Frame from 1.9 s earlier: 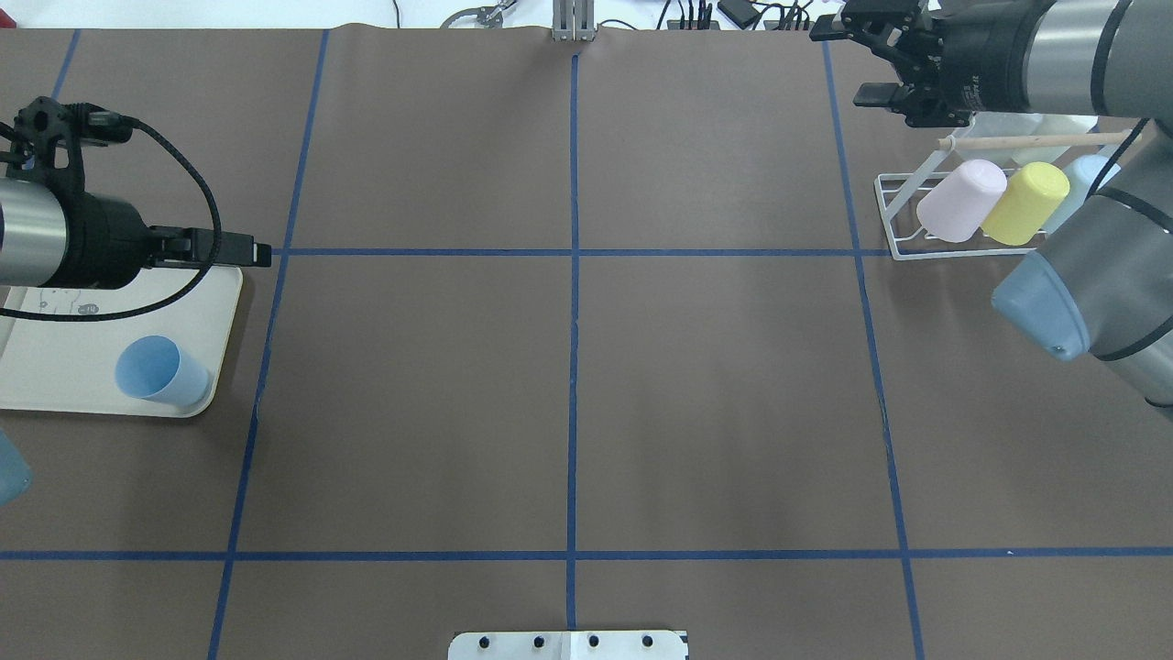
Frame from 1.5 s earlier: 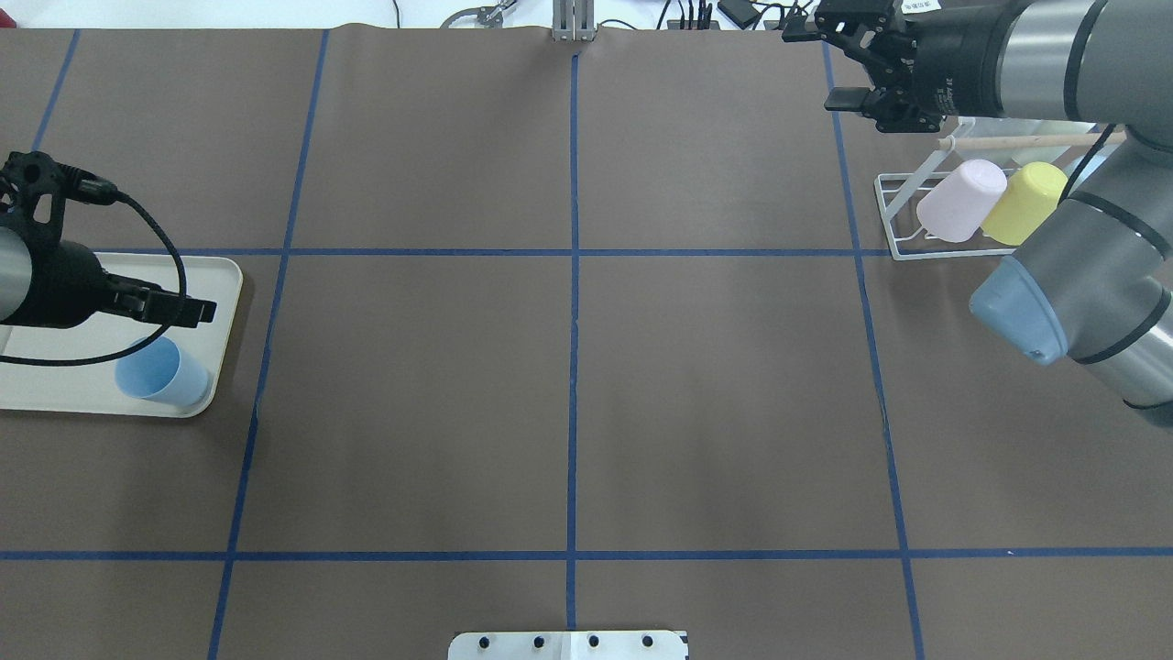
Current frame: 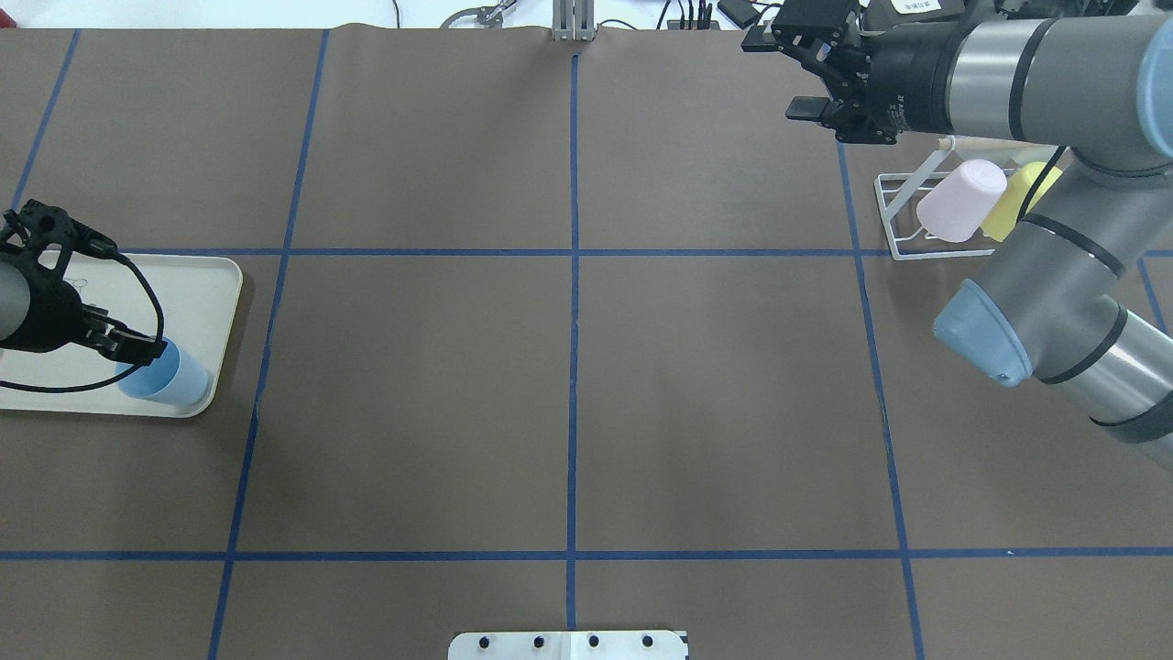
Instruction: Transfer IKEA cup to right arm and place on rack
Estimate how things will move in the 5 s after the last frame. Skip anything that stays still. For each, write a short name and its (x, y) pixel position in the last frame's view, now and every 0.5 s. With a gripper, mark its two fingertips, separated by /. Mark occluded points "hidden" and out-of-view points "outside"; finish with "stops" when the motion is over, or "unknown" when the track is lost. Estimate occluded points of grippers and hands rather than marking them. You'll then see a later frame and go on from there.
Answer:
light blue plastic cup: (163, 372) (163, 372) (163, 372) (164, 371) (165, 370) (167, 369) (158, 364) (100, 296) (134, 170) (224, 68) (311, 36)
robot's left gripper: (107, 319)/(162, 348) (110, 326)/(160, 353) (119, 331)/(157, 353) (122, 334)/(156, 354) (126, 337)/(155, 353) (132, 340)/(149, 350) (131, 344)/(132, 345) (60, 285)/(62, 286) (76, 162)/(78, 162) (179, 76)/(181, 76) (281, 66)/(282, 64)

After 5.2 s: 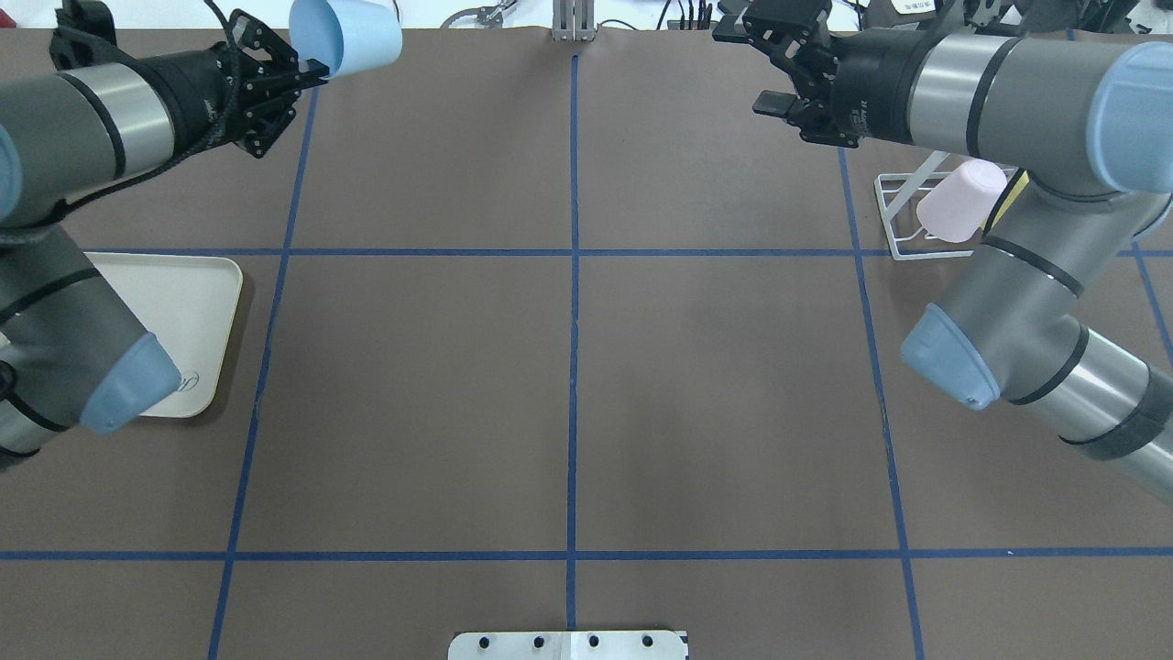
light blue plastic cup: (346, 33) (378, 35) (414, 48) (474, 74) (530, 95) (556, 95) (581, 111) (593, 119) (592, 125) (593, 122) (623, 84)
robot's left gripper: (320, 71)/(320, 69) (386, 67)/(385, 65) (411, 101)/(410, 99) (488, 151)/(487, 149) (527, 148)/(525, 146) (550, 150)/(549, 148) (576, 164)/(575, 162) (589, 166)/(588, 164) (593, 175)/(591, 172) (603, 204)/(571, 150) (597, 220)/(551, 140)
robot's right gripper: (717, 34)/(753, 101) (627, 39)/(662, 112) (599, 42)/(627, 122) (593, 49)/(621, 129) (589, 59)/(618, 137) (587, 60)/(616, 138) (588, 59)/(617, 137) (588, 59)/(617, 137) (587, 64)/(613, 132) (586, 67)/(608, 124) (612, 28)/(632, 88)

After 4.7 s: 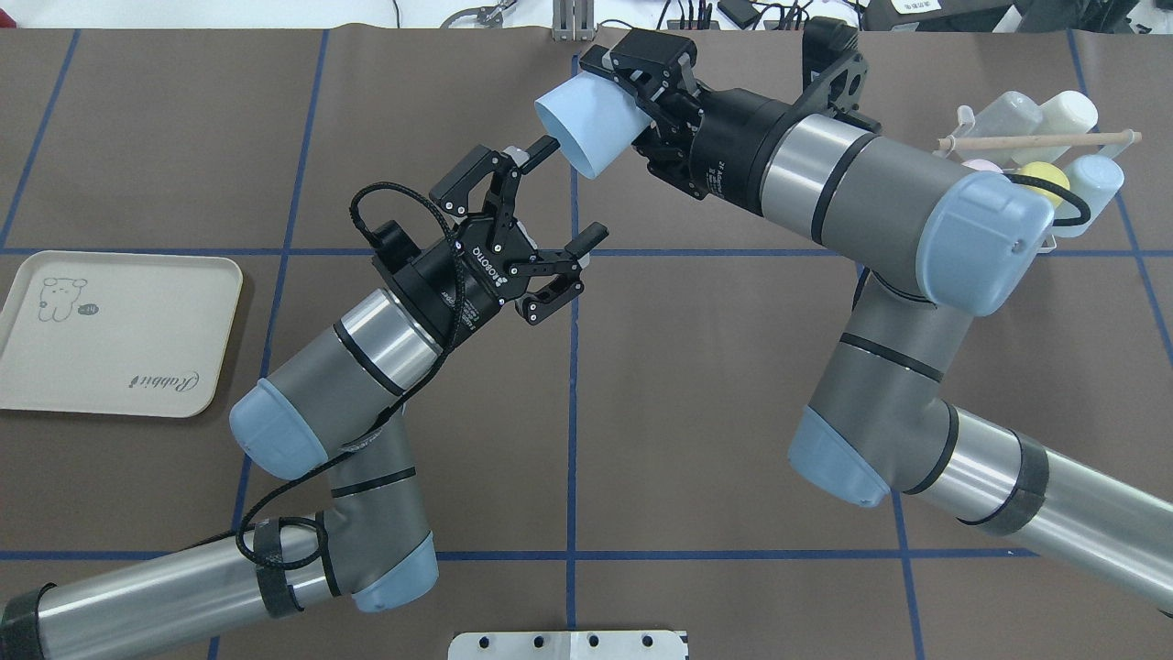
light blue plastic cup: (594, 121) (654, 52) (746, 12) (851, 5) (909, 26) (967, 48) (983, 67) (977, 84) (966, 106) (951, 130) (944, 141)
robot's left gripper: (601, 218)/(559, 144) (593, 214)/(547, 134) (575, 212)/(536, 137) (563, 218)/(526, 146) (562, 218)/(527, 147) (561, 220)/(528, 151) (561, 221)/(528, 152) stops
robot's right gripper: (591, 59)/(612, 116) outside/(668, 48) outside/(762, 7) outside outside/(990, 9) (967, 21)/(1020, 34) (968, 45)/(1021, 57) (958, 60)/(1010, 71) (943, 77)/(995, 88) (935, 81)/(997, 92) (932, 83)/(1008, 91)

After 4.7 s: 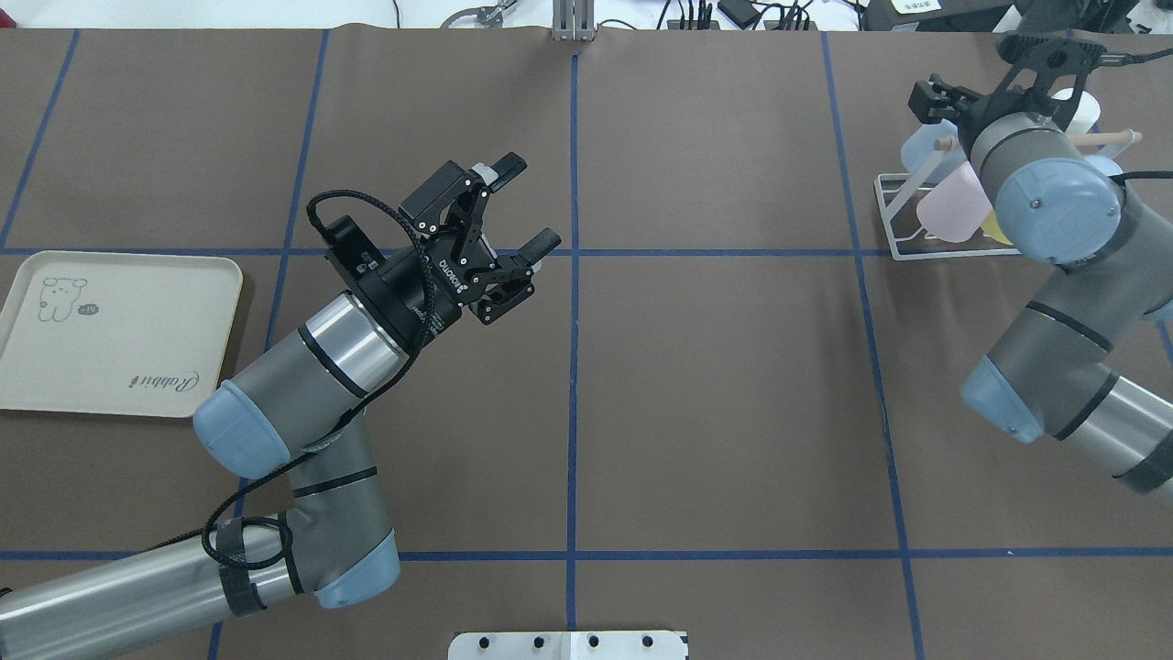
robot's left gripper: (553, 229)/(521, 161) (543, 210)/(521, 144) (448, 141)/(460, 72) (293, 84)/(343, 53) (114, 50)/(187, 59) outside/(39, 65) outside outside outside outside outside
robot's right gripper: (933, 83)/(1008, 93) (944, 73)/(1024, 83) (1029, 74)/(1118, 78) (1134, 123)/outside (1153, 154)/outside (1163, 176)/outside outside outside outside outside outside

